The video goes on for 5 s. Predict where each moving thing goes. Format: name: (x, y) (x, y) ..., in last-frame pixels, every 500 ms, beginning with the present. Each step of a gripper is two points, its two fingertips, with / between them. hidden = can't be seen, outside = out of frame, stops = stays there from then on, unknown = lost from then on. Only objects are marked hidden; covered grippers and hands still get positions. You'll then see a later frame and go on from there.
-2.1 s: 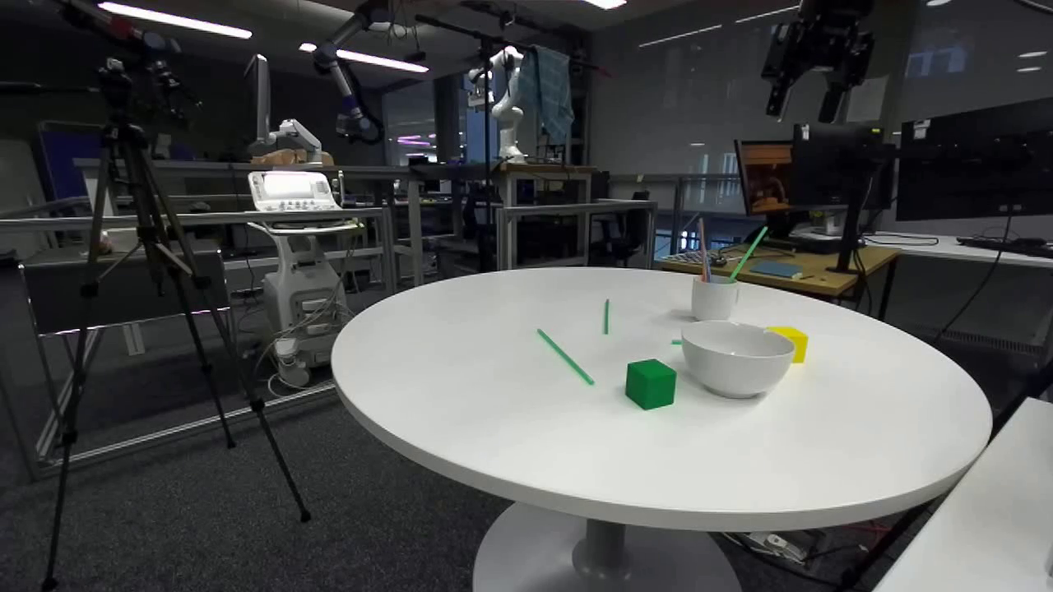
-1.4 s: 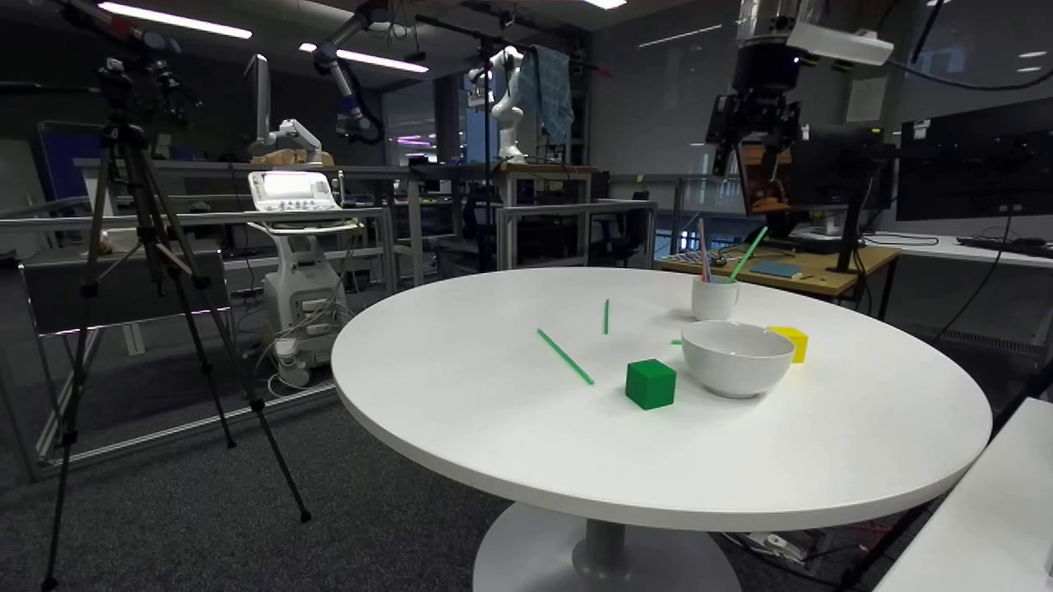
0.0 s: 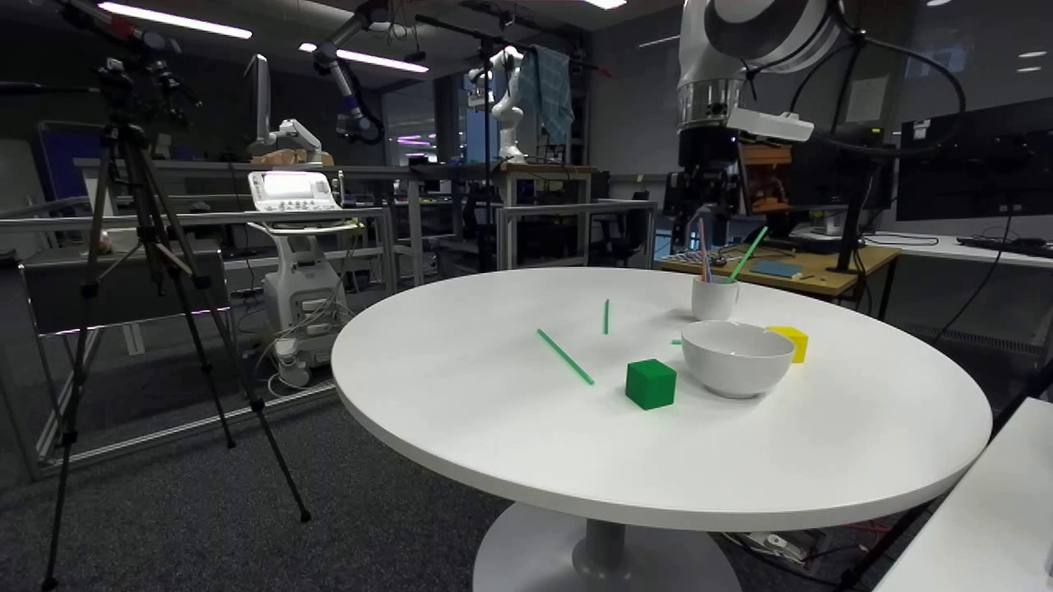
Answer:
gripper: (717, 247)/(682, 252) (678, 270)/(645, 276) (654, 300)/(618, 308) (653, 317)/(612, 323) (668, 332)/(627, 340) (681, 344)/(643, 356) (681, 346)/(643, 358) (676, 352)/(638, 365) (669, 352)/(631, 365) (667, 367)/(629, 382) (670, 386)/(641, 399)

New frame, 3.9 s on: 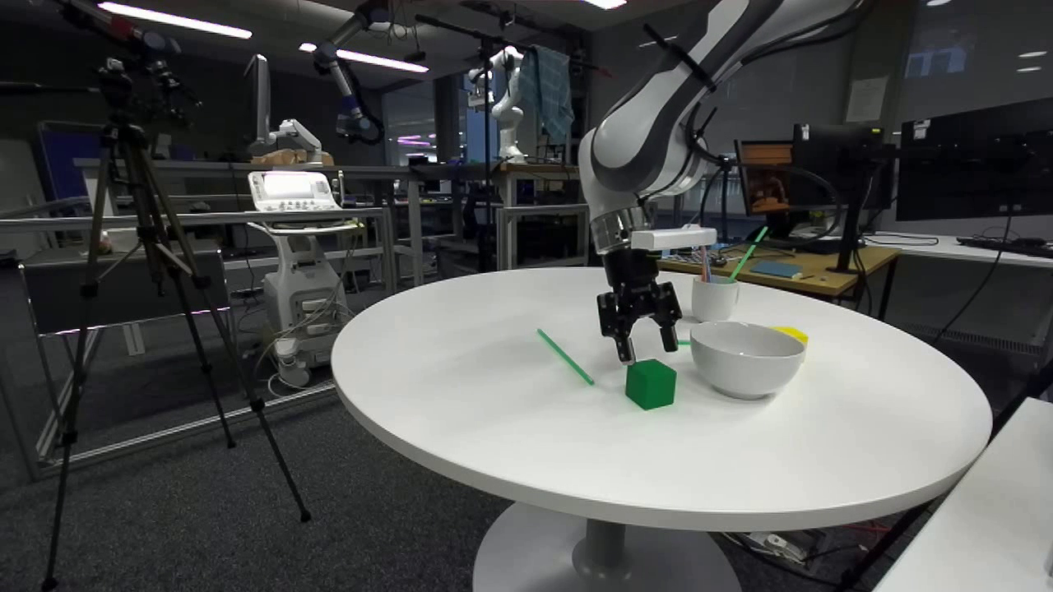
green cube: (650, 383) (650, 383) (650, 382) (647, 378) (644, 346) (660, 324) (682, 307) (714, 305) (745, 311) (747, 319) (744, 333)
gripper: (670, 352)/(632, 365) (666, 365)/(628, 379) (671, 384)/(639, 398) (667, 386)/(644, 396) (661, 351)/(637, 358) (670, 325)/(646, 332) (697, 309)/(671, 316) (734, 314)/(708, 321) (767, 320)/(739, 327) (766, 326)/(739, 332) (762, 342)/(736, 349)

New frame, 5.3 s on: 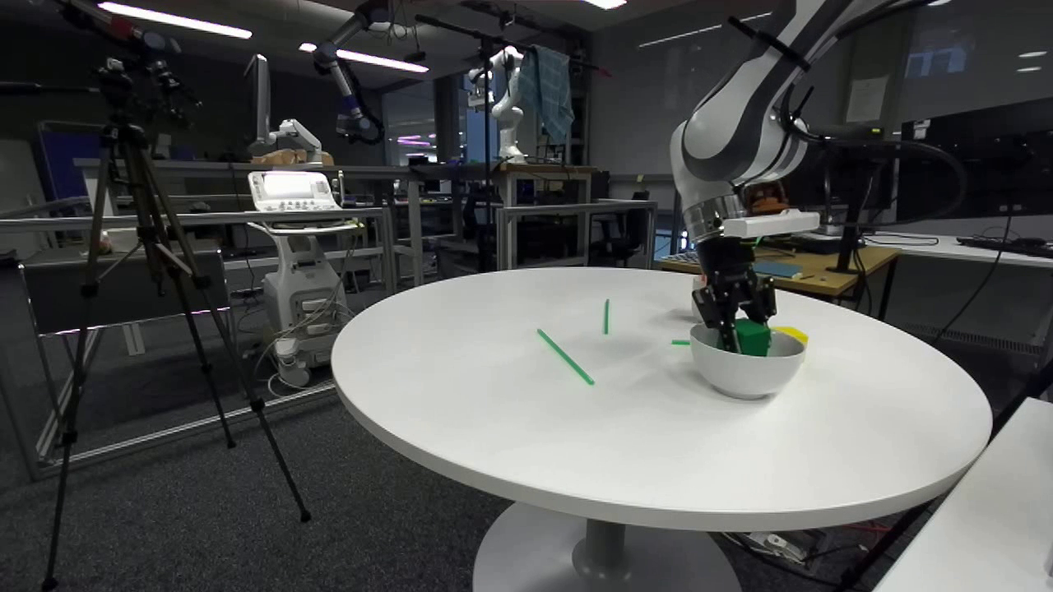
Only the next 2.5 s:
green cube: (745, 342) (747, 359) (743, 365) stops
gripper: (762, 349)/(737, 356) (765, 350)/(736, 359) (769, 343)/(727, 355) (756, 313)/(715, 323) (749, 268)/(708, 275) (753, 258)/(712, 266)

